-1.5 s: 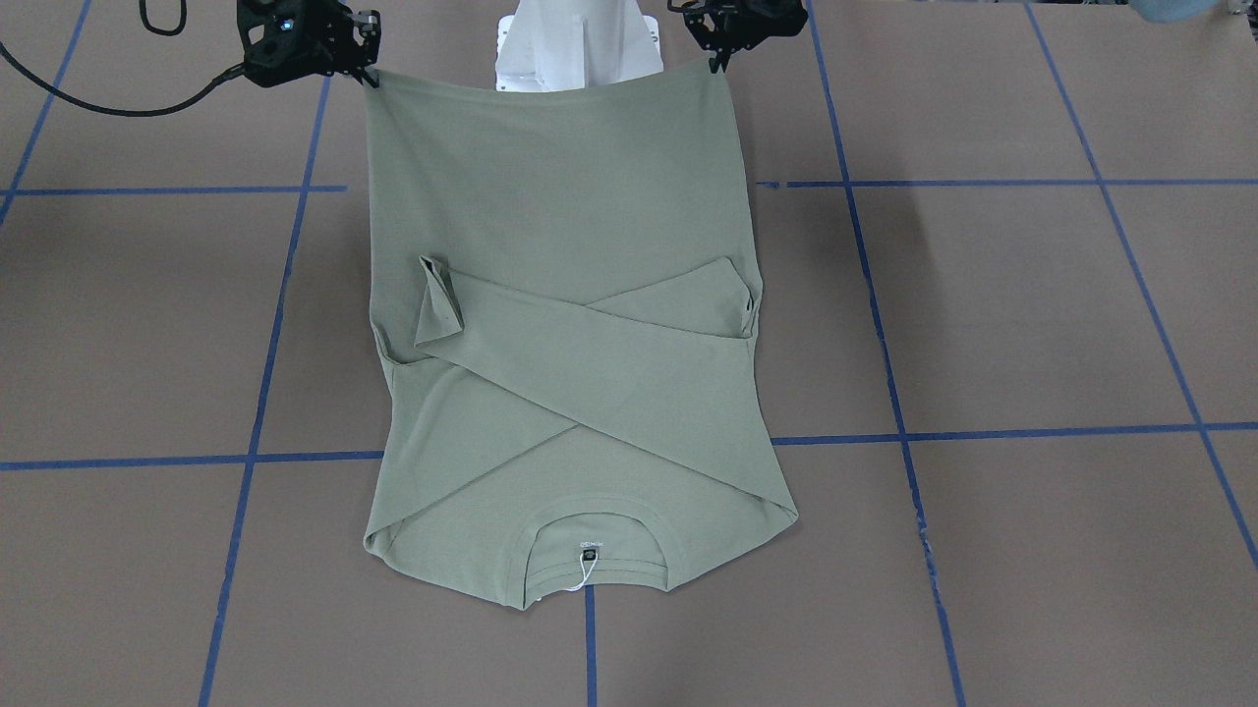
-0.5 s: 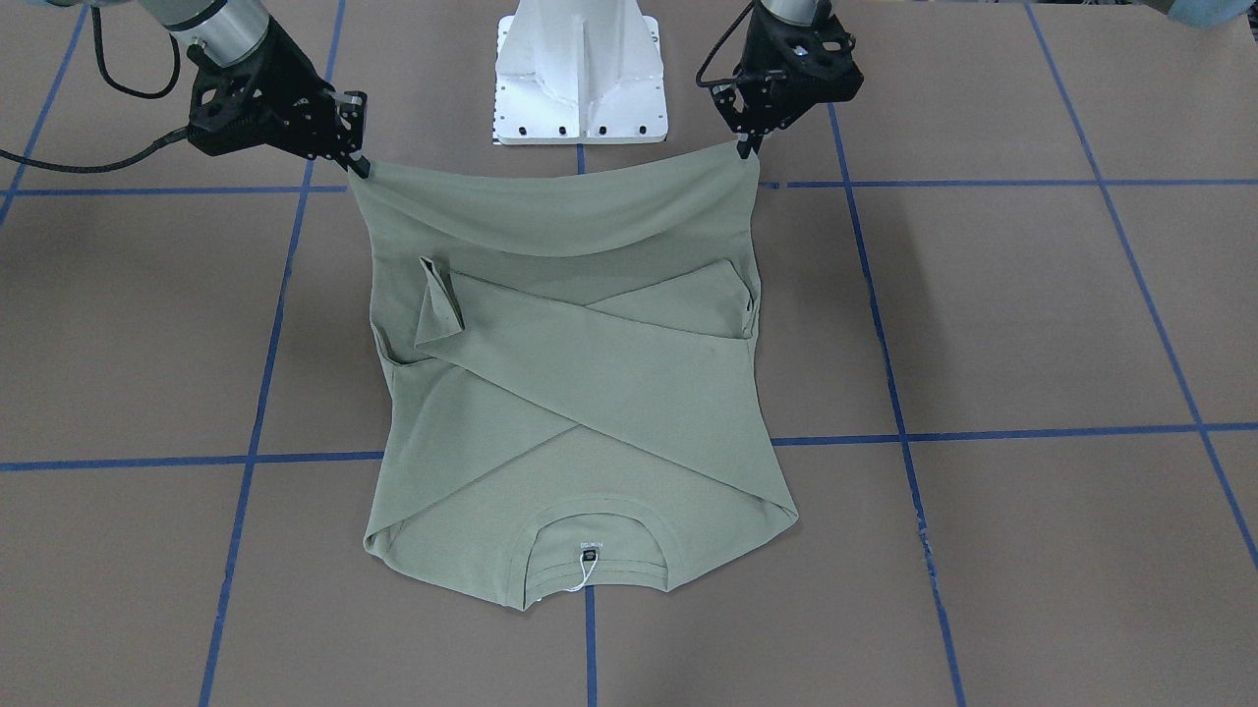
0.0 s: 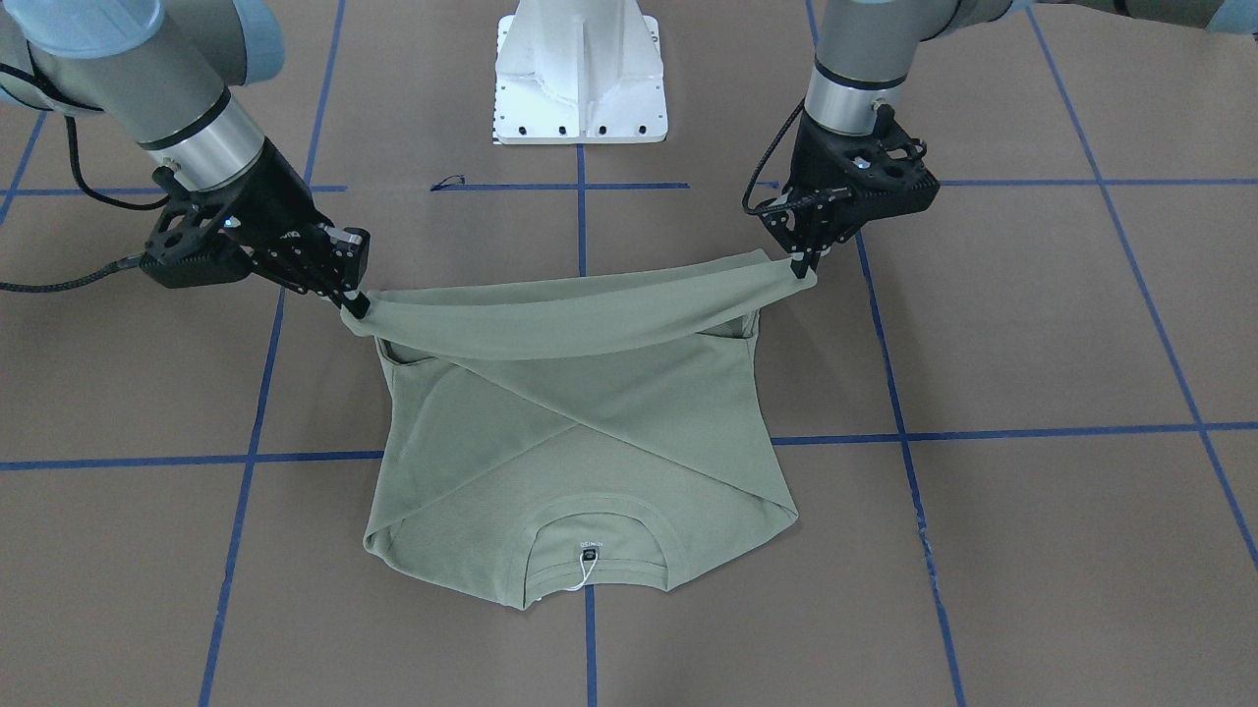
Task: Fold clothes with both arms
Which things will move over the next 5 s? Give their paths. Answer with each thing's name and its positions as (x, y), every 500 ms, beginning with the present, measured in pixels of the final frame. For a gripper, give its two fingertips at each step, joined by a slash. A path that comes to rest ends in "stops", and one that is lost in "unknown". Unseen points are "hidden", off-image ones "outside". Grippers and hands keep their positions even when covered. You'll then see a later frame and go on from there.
robot's left gripper: (802, 273)/(798, 274) (813, 380)/(809, 380) (825, 443)/(821, 444) (833, 462)/(830, 463) (822, 478)/(819, 479) (816, 480)/(813, 482) (827, 476)/(795, 488) (844, 462)/(779, 486) stops
robot's right gripper: (363, 310)/(360, 310) (364, 413)/(361, 413) (356, 489)/(353, 488) (336, 519)/(333, 518) (344, 524)/(341, 523) (360, 514)/(355, 513) (376, 518)/(332, 509) (397, 454)/(328, 447) (395, 376)/(331, 373) (406, 343)/(344, 342) (399, 338)/(372, 338)

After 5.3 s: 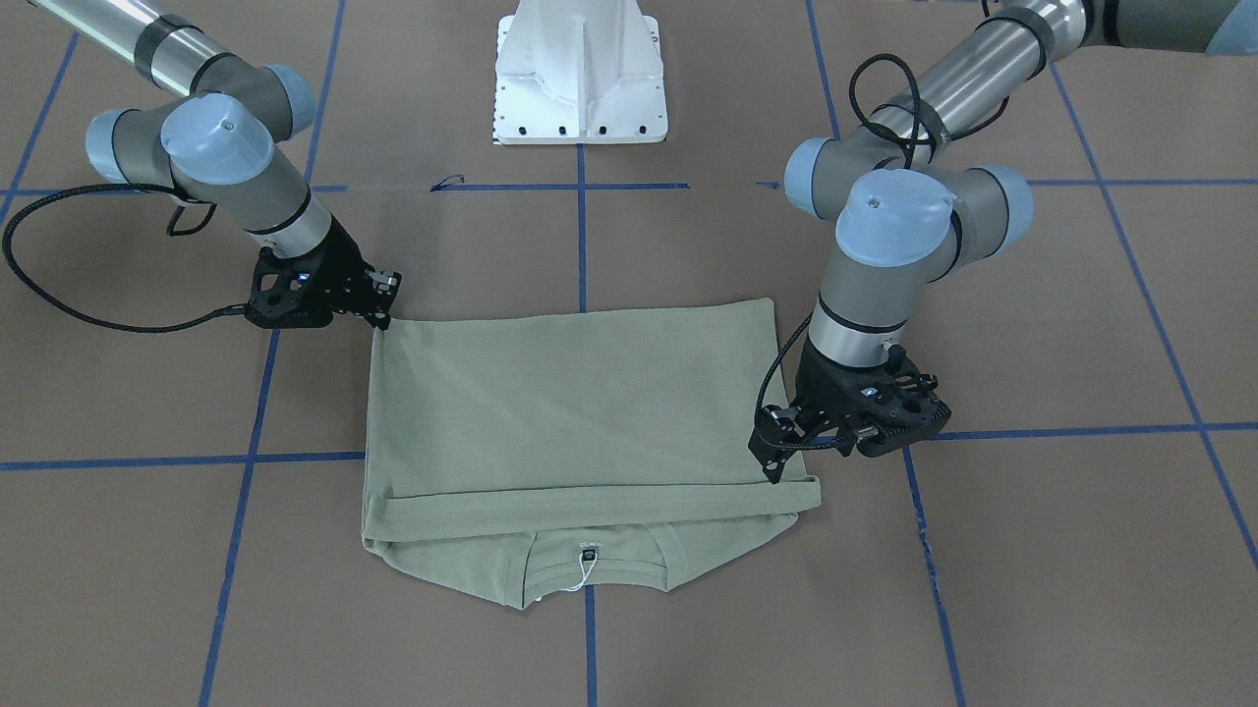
sage green shirt: (578, 446) (518, 387) (473, 333) (439, 282) (428, 267) (428, 268) (428, 268) (428, 269) (459, 290) (511, 325) (556, 358)
robot's left gripper: (837, 454)/(771, 477) (832, 450)/(766, 472) (829, 446)/(762, 468) (797, 428)/(730, 445) (705, 316)/(644, 327) (650, 233)/(601, 249) (641, 235)/(600, 249) (641, 253)/(616, 262) (646, 273)/(642, 275) (708, 341)/(704, 343) (743, 461)/(739, 462)
robot's right gripper: (385, 324)/(384, 324) (365, 247)/(364, 247) (341, 113)/(340, 113) (369, 56)/(344, 59) (399, 96)/(343, 104) (381, 135)/(324, 143) (380, 140)/(323, 148) (380, 143)/(323, 151) (379, 149)/(322, 155) stops

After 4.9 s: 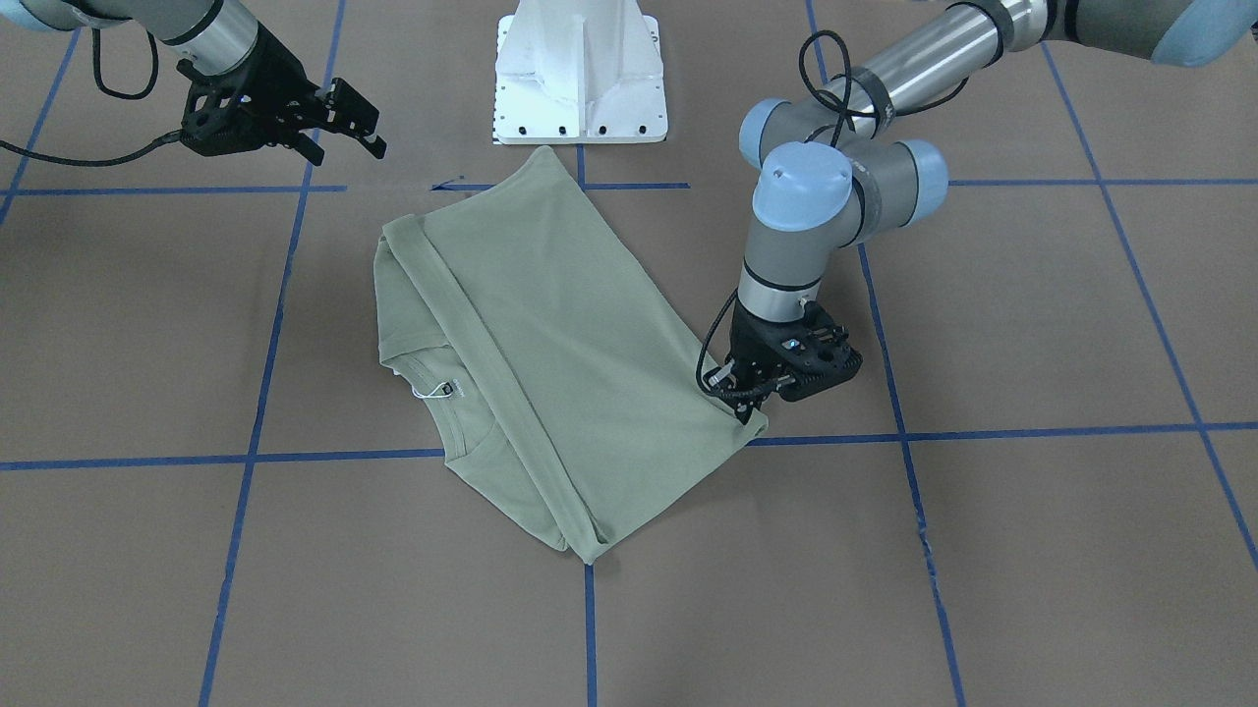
sage green shirt: (556, 355) (558, 377) (559, 398) (560, 420) stops
robot's left gripper: (744, 445)/(741, 447) (703, 549)/(699, 550) (692, 587)/(671, 592) (769, 587)/(694, 599) (817, 521)/(744, 527) (795, 378)/(723, 379) (770, 323)/(700, 324) (766, 320)/(697, 322) (758, 313)/(690, 317) (753, 310)/(685, 314) (746, 307)/(678, 311)
robot's right gripper: (384, 155)/(327, 162) (383, 159)/(326, 165) (382, 173)/(325, 179) (408, 194)/(348, 203) (480, 228)/(412, 244) (529, 238)/(465, 260) (532, 232)/(493, 249) (525, 235)/(494, 252) (519, 237)/(493, 252) stops

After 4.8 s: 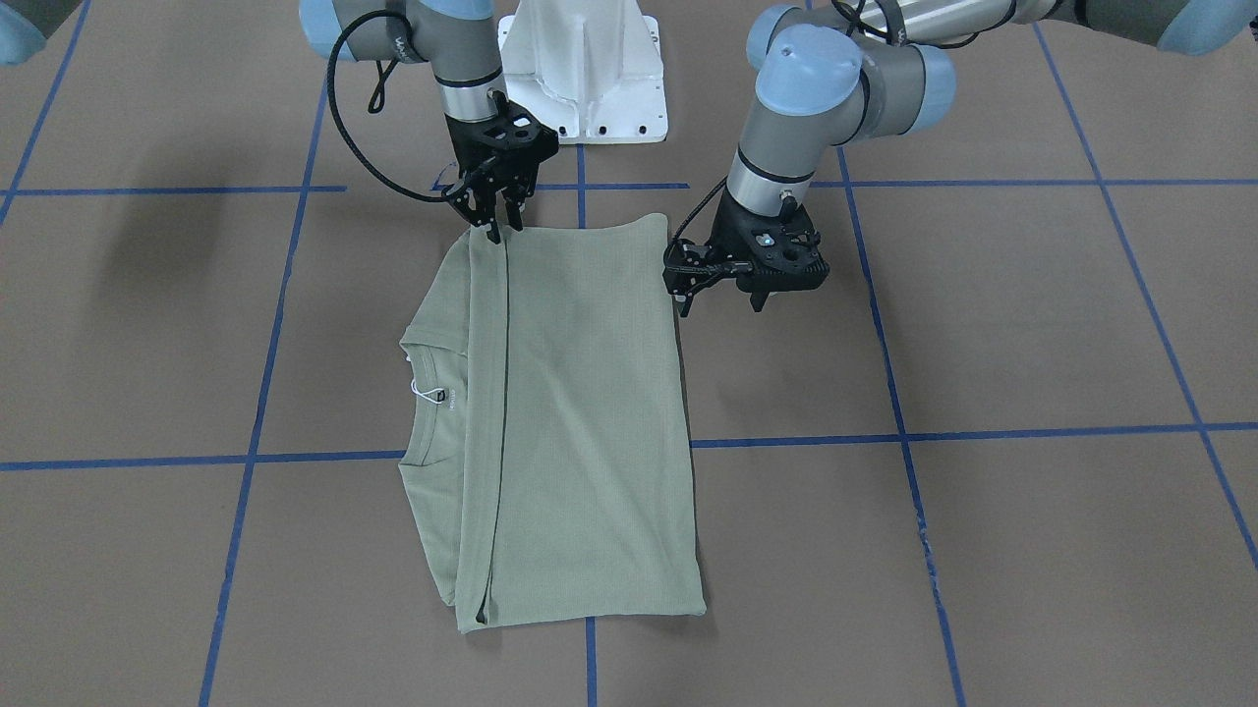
sage green shirt: (560, 420) (560, 420) (560, 420) (550, 409) (533, 389) (521, 380) stops
robot's left gripper: (750, 309)/(682, 313) (742, 305)/(675, 309) (741, 305)/(674, 309) (739, 305)/(671, 308) (736, 303)/(669, 307) (730, 302)/(663, 305) (717, 291)/(650, 293) (704, 273)/(635, 271) (699, 262)/(629, 258) stops
robot's right gripper: (516, 231)/(496, 242) (510, 233)/(494, 242) (501, 231)/(500, 232) (476, 235)/(475, 236) (392, 196)/(391, 196) (401, 190)/(389, 191) (420, 205)/(362, 210) (463, 280)/(392, 291) (453, 349)/(381, 365) (431, 385)/(360, 403) (433, 385)/(362, 404)

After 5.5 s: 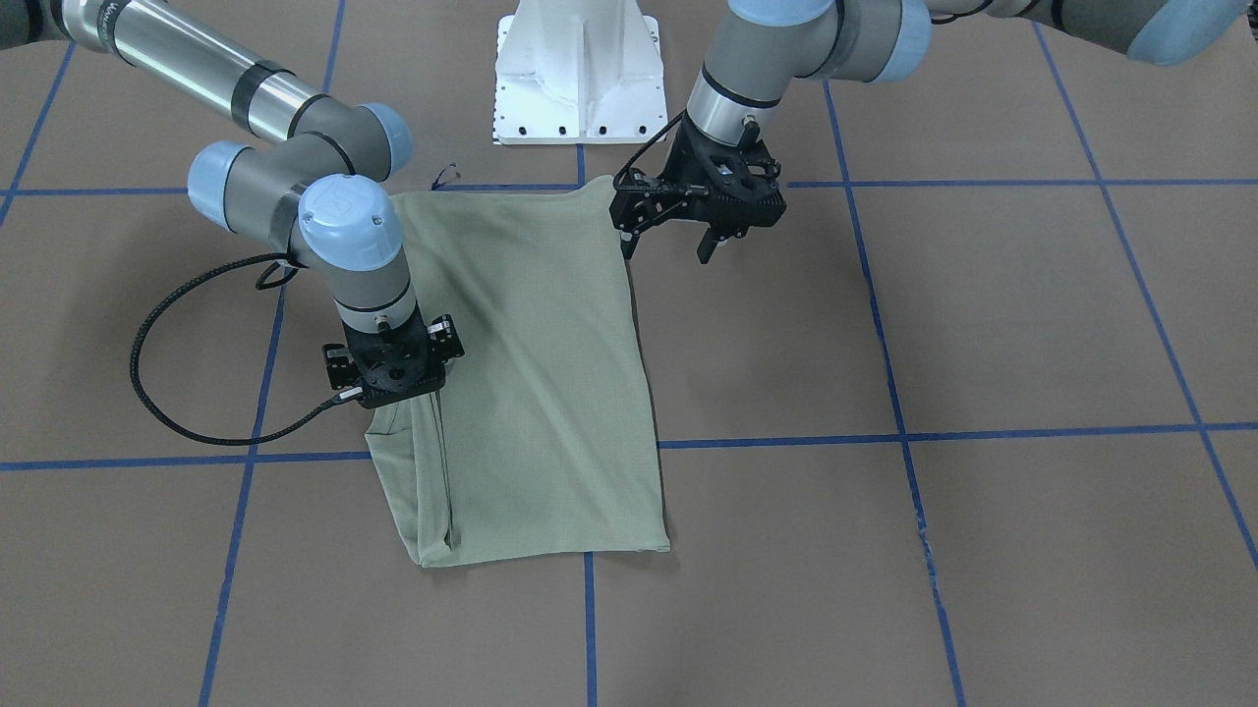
robot's left gripper: (697, 261)/(627, 256) (697, 261)/(627, 256) (692, 259)/(622, 254) (693, 259)/(622, 253) (693, 259)/(623, 254) (692, 259)/(622, 253) (691, 259)/(621, 253) (683, 249)/(616, 245) (641, 195)/(586, 198) (633, 195)/(580, 201) (614, 211)/(565, 216)
robot's right gripper: (439, 373)/(370, 392) (419, 383)/(348, 402) (369, 404)/(294, 427) (416, 435)/(340, 460) (437, 453)/(363, 477) (430, 462)/(356, 485) (379, 495)/(300, 521) (373, 487)/(290, 515) (359, 368)/(278, 392) (356, 328)/(277, 347) (354, 331)/(275, 349)

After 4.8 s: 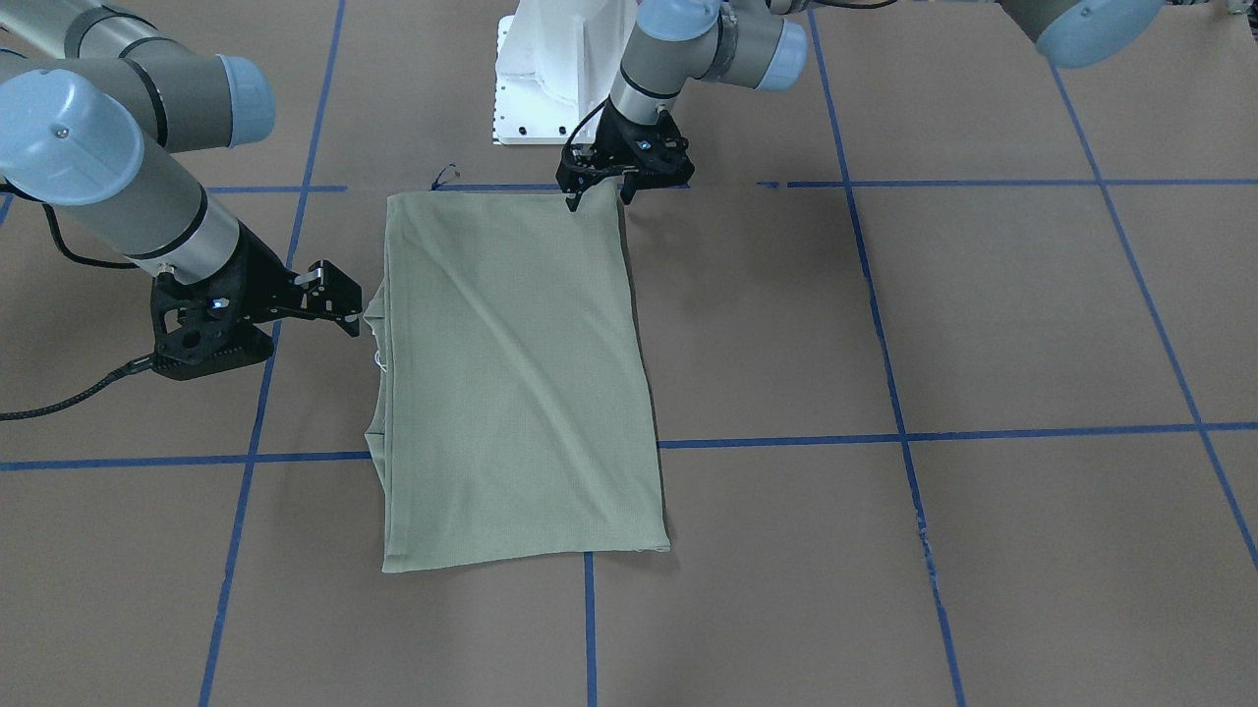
robot's left gripper: (621, 202)/(570, 208) (612, 214)/(565, 220) (615, 208)/(567, 214) (614, 207)/(571, 213) (605, 207)/(581, 211) (593, 204)/(584, 205) (585, 196)/(583, 196) (585, 199)/(584, 199) (591, 207)/(590, 207) stops
robot's right gripper: (354, 330)/(275, 349) (354, 331)/(276, 349) (356, 332)/(277, 350) (357, 333)/(280, 350) (358, 333)/(281, 350) (360, 332)/(283, 349) (384, 322)/(310, 330) (434, 272)/(367, 269) (457, 227)/(399, 212) (463, 229)/(412, 205) (451, 234)/(403, 207)

